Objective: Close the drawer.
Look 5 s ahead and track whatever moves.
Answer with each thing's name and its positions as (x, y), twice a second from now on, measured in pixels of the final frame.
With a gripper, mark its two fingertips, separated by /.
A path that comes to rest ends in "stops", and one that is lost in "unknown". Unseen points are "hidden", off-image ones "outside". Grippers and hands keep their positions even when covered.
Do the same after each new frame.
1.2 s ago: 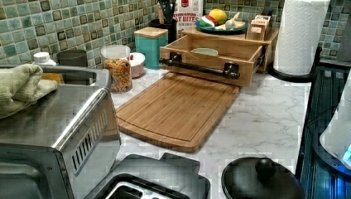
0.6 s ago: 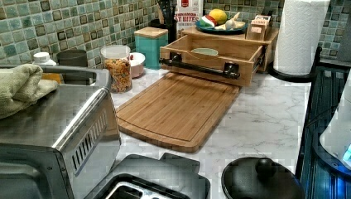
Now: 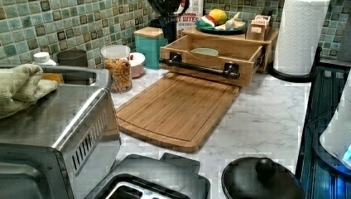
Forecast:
wooden drawer with black handle: (212, 59) (212, 59) (212, 59) (212, 59) (212, 59) (212, 59) (212, 59) (217, 55) (222, 51) (225, 48) (225, 48)
pale green bowl: (205, 54) (205, 54) (205, 54) (205, 54) (205, 54) (205, 54) (205, 54) (211, 50) hidden hidden hidden
black robot gripper: (169, 41)/(173, 40) (167, 46)/(171, 45) (163, 59)/(167, 58) (169, 73)/(172, 72) (173, 84)/(177, 83) (172, 88)/(175, 87) (180, 82)/(184, 81) (195, 75)/(198, 74) (201, 69)/(205, 68) (205, 63)/(209, 63) (207, 59)/(210, 59)

